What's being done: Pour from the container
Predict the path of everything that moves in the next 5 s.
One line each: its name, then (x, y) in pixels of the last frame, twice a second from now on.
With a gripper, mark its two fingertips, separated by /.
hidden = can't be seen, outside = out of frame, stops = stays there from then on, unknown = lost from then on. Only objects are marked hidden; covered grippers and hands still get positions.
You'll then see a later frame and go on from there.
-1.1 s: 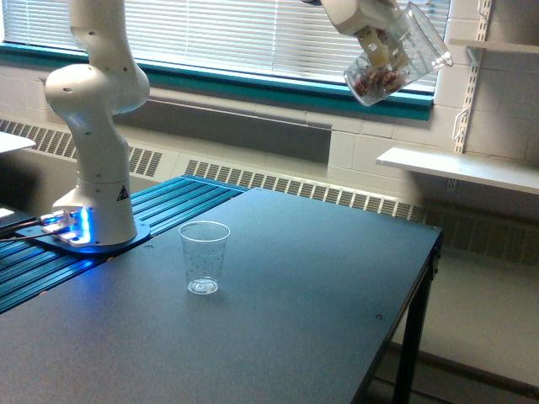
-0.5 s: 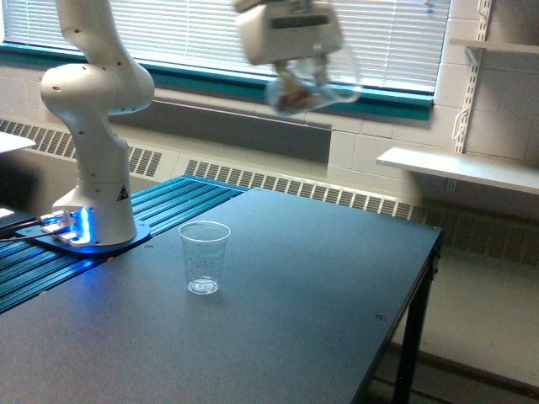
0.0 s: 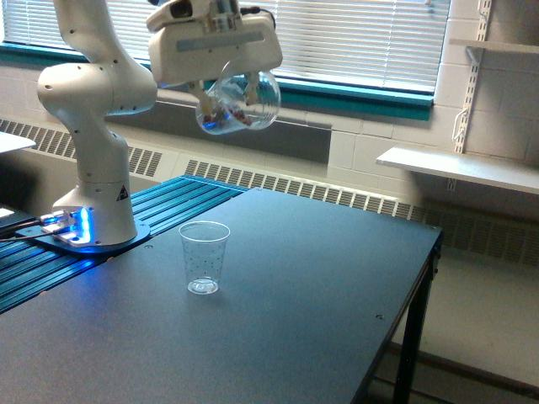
clear plastic pitcher: (238, 100) (247, 114) (248, 121) (236, 124) (227, 136) (236, 132) (245, 126) (255, 122) (262, 128) (265, 114) (270, 95)
red and white wrapped candy: (244, 120) (252, 135) (251, 138) (236, 140) (224, 149) (229, 167) (235, 185) (247, 216) (284, 318) (289, 321) (289, 321)
red and white wrapped candy: (240, 117) (248, 133) (247, 136) (232, 139) (220, 147) (231, 144) (244, 140) (255, 150) (254, 244) (259, 310) (283, 339)
red and white wrapped candy: (239, 114) (248, 129) (249, 133) (237, 135) (228, 144) (234, 141) (242, 137) (250, 136) (258, 171) (248, 295) (264, 331)
red and white wrapped candy: (234, 115) (243, 130) (243, 134) (228, 135) (218, 143) (232, 140) (247, 136) (261, 135) (260, 169) (219, 299) (200, 311)
red and white wrapped candy: (232, 111) (241, 126) (242, 130) (232, 132) (225, 141) (234, 137) (246, 133) (256, 132) (255, 163) (233, 275) (229, 272)
red and white wrapped candy: (223, 120) (232, 133) (236, 135) (226, 133) (230, 139) (237, 136) (245, 132) (254, 131) (264, 155) (255, 245) (243, 272)
red and white wrapped candy: (221, 115) (230, 128) (234, 131) (228, 129) (218, 137) (231, 133) (246, 129) (261, 127) (270, 155) (265, 256) (273, 266)
red and white wrapped candy: (213, 123) (223, 133) (228, 135) (223, 134) (213, 139) (227, 134) (242, 128) (256, 124) (261, 146) (258, 218) (227, 286)
red and white wrapped candy: (210, 119) (220, 129) (226, 130) (223, 129) (222, 133) (234, 129) (246, 123) (258, 121) (265, 137) (265, 168) (259, 262)
red and white wrapped candy: (217, 114) (227, 125) (232, 127) (228, 126) (227, 133) (237, 128) (249, 122) (260, 119) (266, 132) (269, 128) (273, 112)
gripper: (229, 107)/(233, 107) (240, 126)/(244, 125) (241, 123)/(244, 122) (229, 129)/(233, 128) (220, 141)/(224, 140) (235, 130)/(239, 128) (243, 120)/(246, 118) (257, 121)/(260, 118) (264, 128)/(267, 126) (268, 115)/(271, 113) (274, 97)/(277, 94)

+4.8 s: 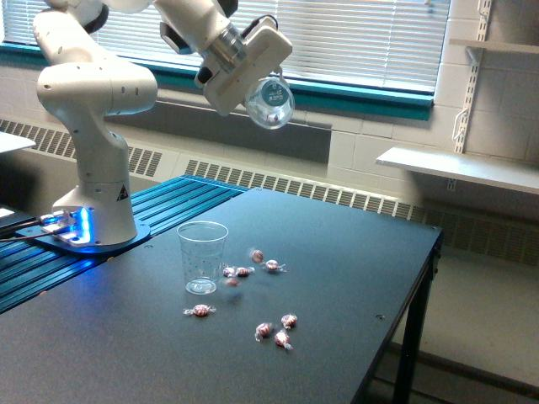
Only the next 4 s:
clear plastic pitcher: (269, 102) (272, 82) (233, 45) (181, 30) (193, 56) (205, 81) (212, 97) stops
red and white wrapped candy: (232, 282) (216, 294) stops
red and white wrapped candy: (257, 256) (264, 275) stops
red and white wrapped candy: (272, 119) (275, 98) (240, 66) (181, 50) (194, 79) (206, 108) (211, 143) (204, 186) (198, 229)
gripper: (272, 103)/(275, 101) (274, 84)/(277, 81) (243, 55)/(246, 52) (188, 40)/(191, 37) (205, 72)/(208, 70) (217, 95)/(220, 93) stops

